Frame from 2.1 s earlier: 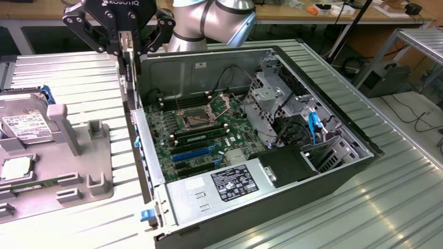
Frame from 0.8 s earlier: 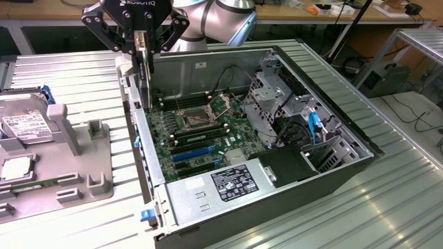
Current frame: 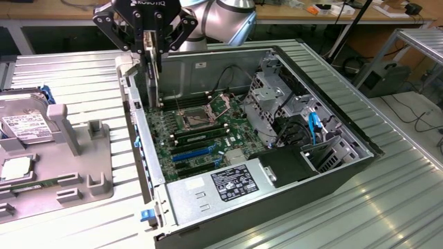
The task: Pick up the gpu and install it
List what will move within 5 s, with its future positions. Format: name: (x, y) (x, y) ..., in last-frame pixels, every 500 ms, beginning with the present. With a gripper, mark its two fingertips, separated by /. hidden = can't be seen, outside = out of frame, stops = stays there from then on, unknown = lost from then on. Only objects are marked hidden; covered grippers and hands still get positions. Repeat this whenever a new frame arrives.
graphics card with black fan: (153, 74) (159, 73) (165, 73) (168, 72) (173, 71) (178, 71) (183, 70) (188, 70) (193, 70) (198, 69) (204, 68)
gripper: (155, 67)/(144, 68) (161, 67)/(150, 67) (165, 66)/(154, 67) (170, 66)/(159, 66) (174, 66)/(163, 66) (179, 65)/(168, 65) (182, 65)/(172, 65) (188, 64)/(178, 64) (191, 64)/(181, 64) (197, 63)/(188, 63) (205, 62)/(195, 63)

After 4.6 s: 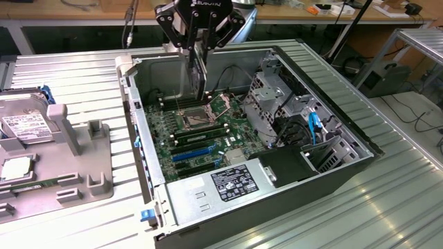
graphics card with black fan: (199, 69) (205, 68) (210, 67) (213, 67) stops
gripper: (198, 63)/(189, 63) (206, 62)/(196, 63) (211, 62)/(202, 62) (216, 61)/(207, 62) stops

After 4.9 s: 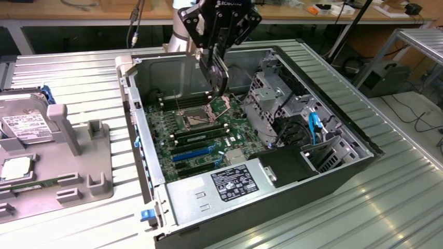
graphics card with black fan: (213, 65) (212, 65) (211, 64) (210, 64) (209, 63) (207, 63) (206, 62) (204, 62) (204, 62) stops

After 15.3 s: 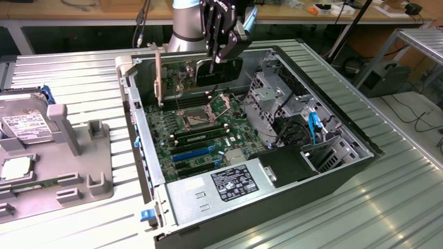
graphics card with black fan: (199, 74) (199, 75) (199, 77) (199, 78) (199, 79) (199, 80) (199, 80) (198, 82) (198, 83) (197, 84) (197, 86)
gripper: (210, 63)/(214, 69) (210, 65)/(214, 70) (209, 67)/(213, 73) (209, 68)/(213, 74) (209, 70)/(213, 75) (209, 70)/(213, 76) (209, 71)/(213, 76) (209, 72)/(212, 78) (208, 73)/(212, 79) stops

